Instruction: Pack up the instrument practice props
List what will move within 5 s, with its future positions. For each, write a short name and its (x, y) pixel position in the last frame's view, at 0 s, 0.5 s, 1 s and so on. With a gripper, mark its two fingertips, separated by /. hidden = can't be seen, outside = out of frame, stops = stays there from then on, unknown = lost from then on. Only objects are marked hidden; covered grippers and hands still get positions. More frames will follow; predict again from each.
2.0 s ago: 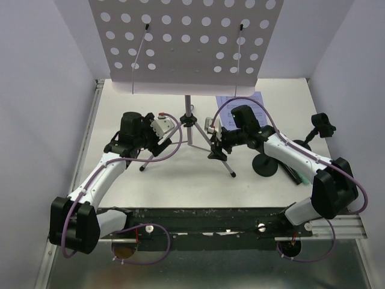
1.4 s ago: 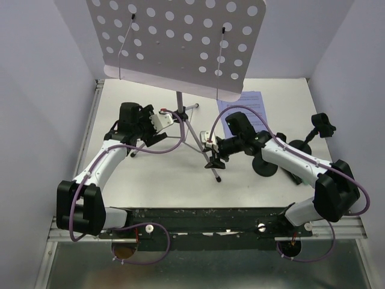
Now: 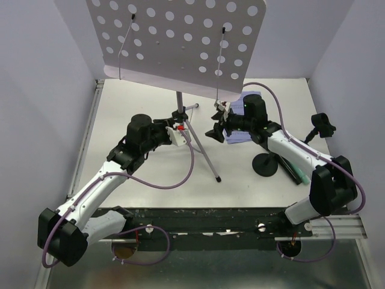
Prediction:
white perforated music stand: (177, 70) (178, 70) (178, 70) (180, 69) (180, 69) (169, 70) (170, 70) (170, 69) (167, 66) (166, 64) (166, 62)
robot's left gripper: (174, 119)/(177, 129) (172, 118)/(176, 125) (174, 117)/(177, 123) (181, 119)/(183, 124) (180, 118)/(181, 121) (172, 121)/(174, 123) (170, 122)/(170, 122) (157, 129)/(166, 129) (149, 133)/(160, 133) (137, 132)/(150, 132) (133, 126)/(146, 127)
robot's right gripper: (206, 133)/(212, 118) (205, 133)/(211, 118) (205, 133)/(211, 119) (205, 134)/(211, 120) (205, 134)/(212, 120) (201, 134)/(207, 120) (196, 123)/(202, 111) (192, 124)/(196, 109) (183, 110)/(186, 94) (178, 103)/(182, 94) (190, 111)/(192, 105)

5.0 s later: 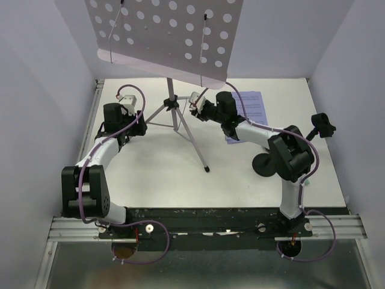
white perforated music stand: (166, 62) (158, 60) (160, 61) (177, 69) (179, 72) (177, 73) (175, 73) (173, 73) (172, 71) stops
robot's left gripper: (133, 125)/(146, 126) (117, 117)/(130, 117) (121, 120)/(134, 120) (133, 120)/(145, 125) (167, 115)/(174, 126) (176, 114)/(179, 120) (174, 117)/(174, 117) (174, 118)/(174, 118) (173, 115)/(173, 115) (152, 121)/(155, 114) (155, 124)/(164, 140)
robot's right gripper: (190, 111)/(192, 104) (176, 99)/(180, 87) (177, 96)/(177, 94) (191, 106)/(191, 104) (194, 110)/(195, 108) stops

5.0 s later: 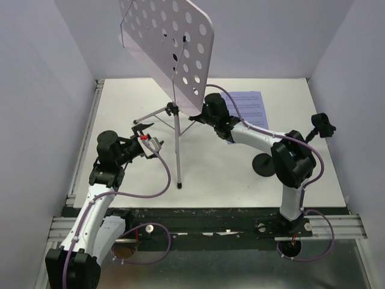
robot's left gripper: (155, 124)/(164, 140) (159, 113)/(163, 125) (165, 109)/(168, 117) (173, 113)/(173, 113) (170, 107)/(170, 107) (165, 104)/(165, 104) (157, 111)/(166, 110) (163, 109)/(170, 115) (166, 107)/(171, 113) (171, 111)/(171, 111) (172, 109)/(172, 109)

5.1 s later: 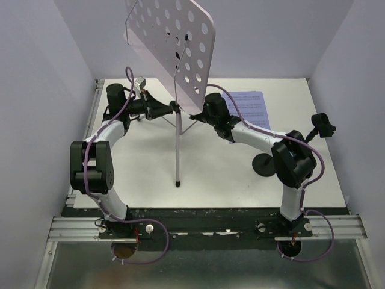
robot's left gripper: (172, 109)/(172, 109) (147, 111)/(149, 104) (160, 114)/(166, 126) (169, 109)/(171, 118) (171, 111)/(171, 111) (171, 110)/(171, 110) (169, 106)/(171, 106) (165, 109)/(171, 107) (168, 109)/(171, 105) (163, 134)/(167, 127) (161, 113)/(169, 116)

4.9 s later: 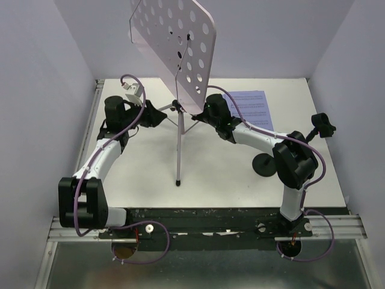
robot's left gripper: (159, 113)/(167, 115) (165, 109)/(172, 114) (167, 106)/(174, 110) (166, 102)/(172, 103) (159, 106)/(166, 104) (164, 110)/(171, 111) (168, 114)/(175, 115) (168, 110)/(175, 111) (165, 105)/(172, 105) (160, 105)/(167, 104) (161, 111)/(168, 110)

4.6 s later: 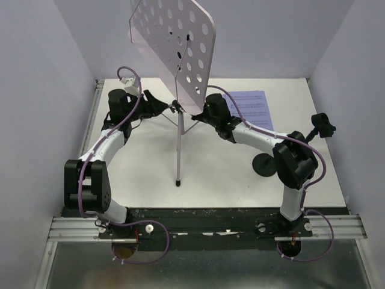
robot's left gripper: (160, 106)/(167, 104) (161, 113)/(168, 112) (164, 111)/(171, 112) (166, 109)/(173, 111) (162, 106)/(170, 107) (155, 106)/(163, 107) (153, 109)/(162, 114) (156, 113)/(163, 120) (161, 112)/(166, 119) (165, 111)/(169, 117) (165, 112)/(168, 118)
robot's right gripper: (198, 111)/(199, 109) (198, 111)/(199, 109) (198, 111)/(199, 109) (198, 111)/(199, 109) (198, 111)/(199, 109) (197, 117)/(201, 108) (199, 135)/(205, 119) (182, 117)/(188, 102) (174, 107)/(180, 97) (170, 97)/(177, 91) (174, 90)/(177, 87)

